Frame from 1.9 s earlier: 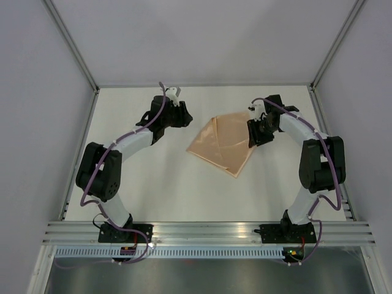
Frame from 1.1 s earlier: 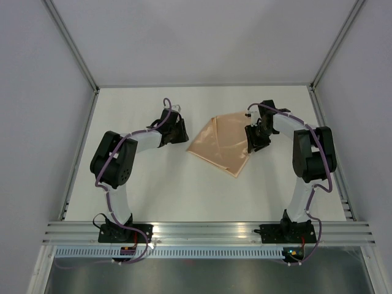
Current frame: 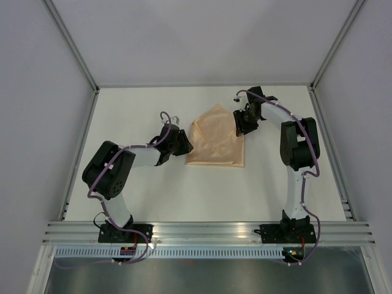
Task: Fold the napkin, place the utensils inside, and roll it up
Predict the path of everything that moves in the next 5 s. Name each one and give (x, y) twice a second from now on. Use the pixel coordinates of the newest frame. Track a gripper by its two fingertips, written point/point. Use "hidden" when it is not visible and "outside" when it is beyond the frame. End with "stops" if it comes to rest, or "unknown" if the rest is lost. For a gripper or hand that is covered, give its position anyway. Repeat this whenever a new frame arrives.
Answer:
robot's left gripper: (188, 149)/(192, 147) (183, 145)/(190, 144) (181, 133)/(188, 131) (174, 132)/(183, 131) (171, 135)/(179, 133) (170, 135)/(179, 134) (170, 136)/(179, 135) (172, 139)/(180, 138) (174, 144)/(182, 144) (183, 154)/(192, 156) (188, 153)/(198, 158)
robot's right gripper: (237, 135)/(243, 134) (241, 125)/(250, 121) (227, 153)/(232, 144) (220, 161)/(223, 152) (217, 170)/(219, 160) (216, 165)/(219, 156) (216, 164)/(218, 154) (215, 163)/(216, 157) (215, 161)/(215, 160) (217, 162)/(217, 161) (219, 167)/(219, 164)

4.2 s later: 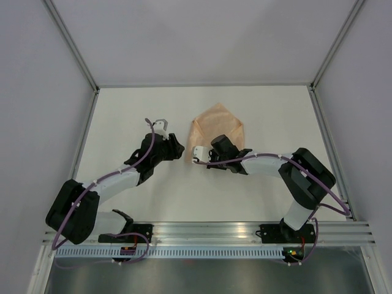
peach cloth napkin: (216, 137) (217, 138) (219, 139) (218, 135) (216, 131) stops
robot's left gripper: (175, 148)/(184, 148) (186, 156)/(195, 159) (188, 151)/(198, 156) (185, 148)/(196, 153) (183, 149)/(194, 154) (181, 149)/(193, 154) (177, 150)/(189, 153) (172, 152)/(184, 154) stops
robot's right gripper: (216, 161)/(216, 160) (218, 165)/(218, 164) (219, 167)/(220, 163) (219, 160)/(220, 157) (219, 152)/(219, 151) (218, 150)/(219, 147) (220, 158)/(223, 147) (219, 161)/(221, 152) (219, 160)/(221, 153) (219, 156)/(220, 150) (215, 151)/(217, 140)

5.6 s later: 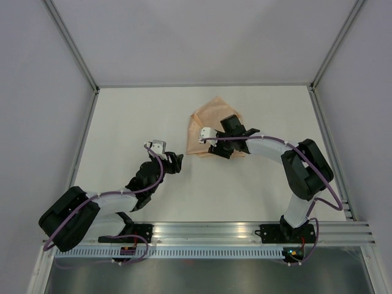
peach cloth napkin: (216, 130) (216, 130) (216, 129) (216, 128) (216, 128) (216, 131) (217, 141) (222, 149) (227, 156) stops
robot's left gripper: (170, 152)/(182, 154) (170, 152)/(182, 154) (170, 152)/(182, 154) (171, 153)/(183, 155) (172, 153)/(183, 155) (174, 153)/(184, 156) (189, 158)/(198, 164) (202, 163)/(211, 173) (216, 166)/(222, 179) (221, 173)/(224, 187) (224, 177)/(225, 185)
robot's right gripper: (219, 154)/(220, 144) (219, 156)/(220, 147) (216, 154)/(217, 145) (215, 152)/(215, 146) (215, 150)/(215, 148) (215, 153)/(215, 152) (218, 165)/(218, 164) (222, 173)/(222, 172) (226, 180)/(226, 179) stops

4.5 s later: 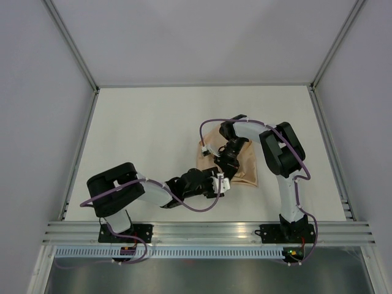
robot's left gripper: (221, 173)/(224, 187) (224, 177)/(225, 186) (226, 183)/(226, 183) (228, 184)/(228, 184) (228, 184)/(228, 184) (225, 178)/(225, 178) (226, 179)/(226, 179) (226, 180)/(226, 180) (226, 180)/(226, 180) (225, 178)/(225, 178) (217, 171)/(219, 172)
robot's right gripper: (227, 182)/(226, 181) (227, 182)/(226, 181) (228, 182)/(228, 181) (230, 183)/(230, 178) (236, 168)/(237, 160) (243, 168)/(245, 158) (232, 181)/(232, 168) (230, 181)/(229, 172) (229, 181)/(228, 176) stops

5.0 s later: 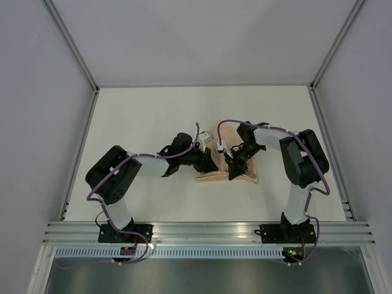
peach cloth napkin: (226, 156) (228, 159) (230, 160) (231, 160) (233, 160) (235, 160) (234, 162) (232, 163) (230, 165) stops
robot's left gripper: (216, 167)/(218, 169) (218, 158)/(221, 161) (226, 176)/(229, 184) (230, 181)/(231, 190) (232, 180)/(233, 186) (234, 182)/(234, 185) (236, 185)/(236, 185) (236, 189)/(236, 189) (233, 188)/(233, 188) stops
robot's right gripper: (229, 178)/(229, 177) (231, 181)/(231, 181) (233, 183)/(233, 183) (234, 183)/(234, 183) (234, 183)/(234, 183) (236, 183)/(236, 183) (236, 181)/(237, 177) (241, 156)/(245, 149) (246, 166)/(249, 157) (236, 193)/(236, 182) (233, 188)/(233, 186)

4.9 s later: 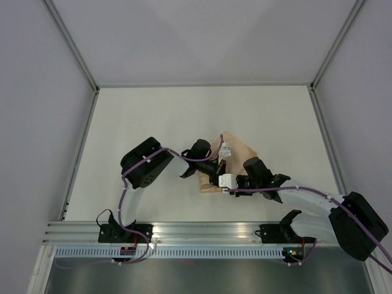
robot's left gripper: (231, 189)/(231, 189) (227, 185)/(228, 187) (216, 168)/(218, 170) (223, 180)/(225, 185) (231, 194)/(232, 201) (232, 193)/(233, 198) (233, 195)/(233, 195) (232, 192)/(232, 192) (229, 190)/(229, 190) stops
robot's right gripper: (233, 189)/(233, 185) (231, 189)/(231, 186) (231, 187)/(231, 185) (232, 195)/(232, 194) (234, 196)/(233, 195) (234, 196)/(234, 195) (235, 197)/(235, 191) (236, 170)/(240, 160) (241, 176)/(245, 163) (234, 195)/(235, 179) (231, 190)/(231, 186)

